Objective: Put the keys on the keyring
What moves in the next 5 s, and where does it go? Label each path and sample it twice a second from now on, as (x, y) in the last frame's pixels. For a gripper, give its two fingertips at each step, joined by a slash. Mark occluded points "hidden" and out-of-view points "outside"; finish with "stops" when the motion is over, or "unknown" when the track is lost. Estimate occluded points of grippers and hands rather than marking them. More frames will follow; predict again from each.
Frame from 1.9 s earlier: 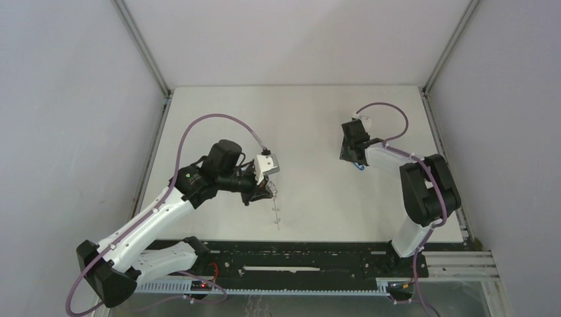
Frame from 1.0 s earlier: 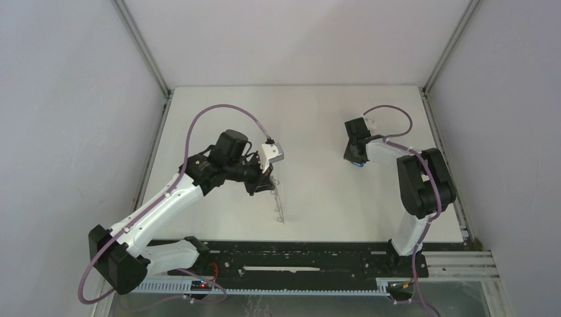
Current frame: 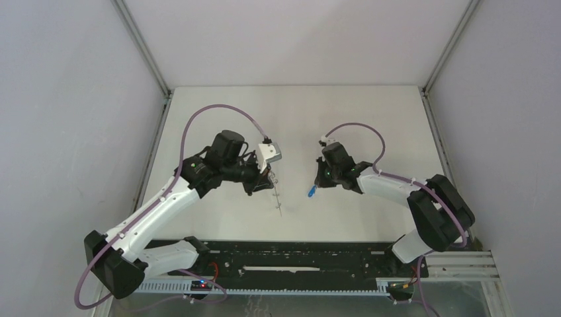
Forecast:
key with blue tag: (313, 189) (308, 197) (307, 199) (306, 200) (307, 199) (306, 200) (305, 201) (306, 198) (303, 196) stops
robot's right gripper: (317, 182)/(317, 182) (310, 192)/(312, 191) (308, 191)/(316, 188) (309, 195)/(316, 191) (309, 193)/(314, 191) (307, 193)/(313, 190) (305, 195)/(311, 192) (308, 193)/(310, 192) (309, 193)/(309, 193) (305, 193)/(305, 193) (306, 198)/(306, 198)

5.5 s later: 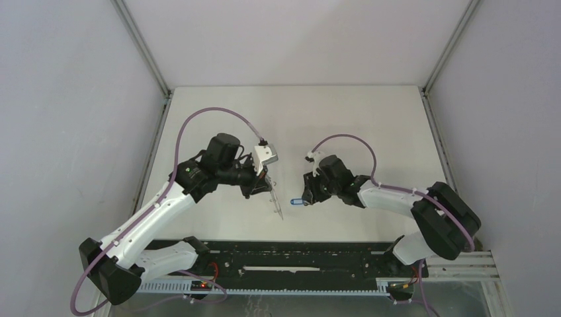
key with blue tag: (300, 202) (300, 202) (300, 202) (300, 202) (300, 202) (301, 200) (303, 197) (297, 204) (285, 197) (281, 194) (278, 191)
robot's right gripper: (303, 197)/(310, 193) (303, 185)/(323, 181) (304, 201)/(313, 198) (306, 202)/(308, 201) (305, 201)/(306, 201) (306, 199)/(306, 199) (304, 194)/(304, 194) (299, 198)/(299, 198) (285, 192)/(285, 192) (281, 191)/(281, 191) (276, 184)/(276, 184)

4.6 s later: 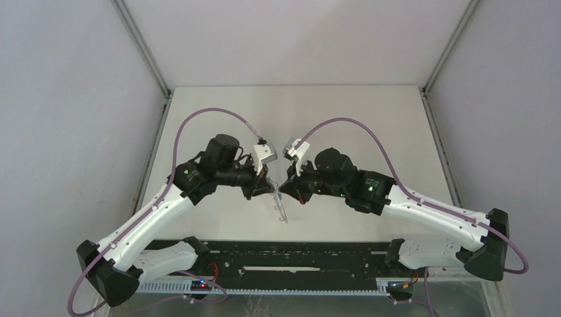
robot's right gripper: (280, 189)/(280, 189) (276, 184)/(276, 184) (276, 185)/(276, 185) (276, 184)/(276, 184) (280, 183)/(280, 183) (282, 184)/(282, 184) (281, 184)/(281, 184) (287, 182)/(287, 180) (291, 184)/(296, 171) (292, 191)/(290, 177) (287, 193)/(285, 183)

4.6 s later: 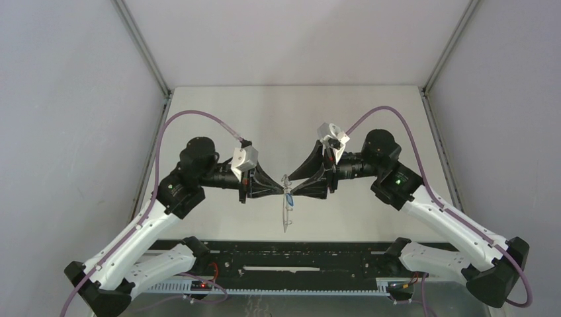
large metal keyring: (287, 202) (286, 202) (286, 201) (284, 206) (284, 211) (288, 212) (286, 213) (284, 214) (289, 197) (291, 187) (291, 185)
key with blue tag: (289, 198) (290, 199) (291, 195) (294, 196) (294, 199) (292, 200) (291, 202) (290, 204) (292, 188) (295, 178) (295, 176)
robot's left gripper: (284, 191)/(284, 191) (284, 190)/(284, 190) (285, 188)/(285, 188) (284, 189)/(284, 194) (283, 196)/(283, 198) (281, 199)/(280, 205) (283, 198)/(283, 203) (283, 200)/(283, 200) (289, 179)/(289, 179) (291, 173)/(291, 173) (291, 171)/(291, 171)
robot's right gripper: (291, 191)/(289, 177) (286, 191)/(285, 185) (285, 183)/(285, 183) (287, 190)/(287, 190) (285, 193)/(285, 193) (285, 195)/(285, 195) (283, 197)/(283, 197) (283, 197)/(283, 194) (303, 175)/(305, 164) (299, 172)/(299, 164) (295, 179)/(295, 170)

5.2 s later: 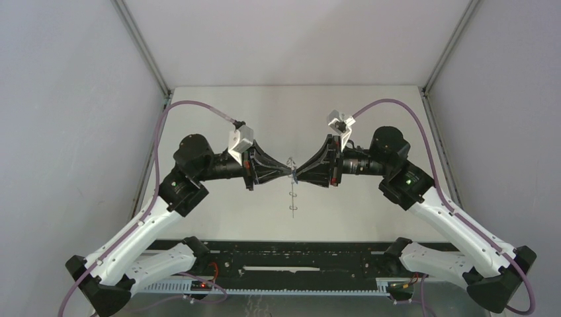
large metal keyring: (292, 186) (283, 187) (285, 186) (286, 189) (285, 188) (288, 187) (290, 187) (287, 190) (286, 202) (287, 209) (283, 211)
key with blue tag: (295, 176) (292, 177) (293, 180) (296, 179) (295, 179) (295, 179) (294, 180) (294, 181) (294, 190) (295, 200) (291, 202)
robot's left gripper: (291, 171)/(291, 171) (291, 169)/(291, 169) (291, 169)/(291, 169) (291, 170)/(291, 170) (291, 171)/(291, 171) (290, 171)/(290, 171) (290, 171)/(290, 171) (291, 171)/(291, 171) (289, 174)/(289, 182) (286, 189)/(286, 192) (285, 195)/(285, 195)
robot's right gripper: (295, 176)/(295, 172) (297, 173)/(297, 173) (300, 181)/(301, 177) (302, 169)/(302, 160) (294, 171)/(293, 166) (292, 172)/(291, 164) (291, 169)/(291, 166) (291, 168)/(291, 168) (291, 180)/(291, 180) (288, 191)/(288, 191) (283, 192)/(283, 192)

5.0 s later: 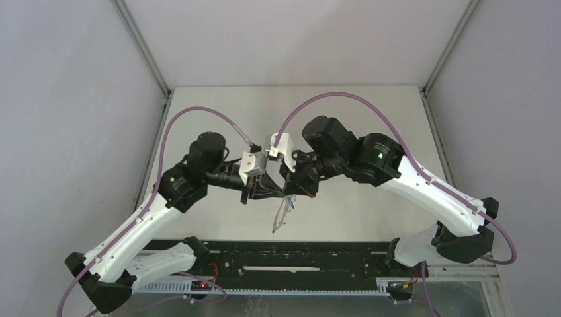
large metal keyring: (282, 211) (289, 192) (291, 180) (289, 180) (287, 181) (292, 179) (289, 184) stops
key with blue tag: (291, 202) (292, 183) (293, 169) (293, 168) (292, 167) (297, 166) (293, 174) (292, 178) stops
robot's left gripper: (285, 195)/(285, 195) (289, 174)/(289, 174) (290, 161)/(290, 161) (290, 164)/(290, 164) (288, 165)/(288, 165) (288, 163)/(288, 163) (288, 164)/(288, 164) stops
robot's right gripper: (283, 192)/(283, 192) (307, 178)/(312, 162) (296, 176)/(298, 165) (293, 171)/(294, 167) (284, 178)/(288, 168) (293, 171)/(293, 171) (289, 187)/(290, 185) (307, 171)/(310, 155) (293, 167)/(293, 159) (290, 168)/(289, 164) (286, 167)/(286, 167)

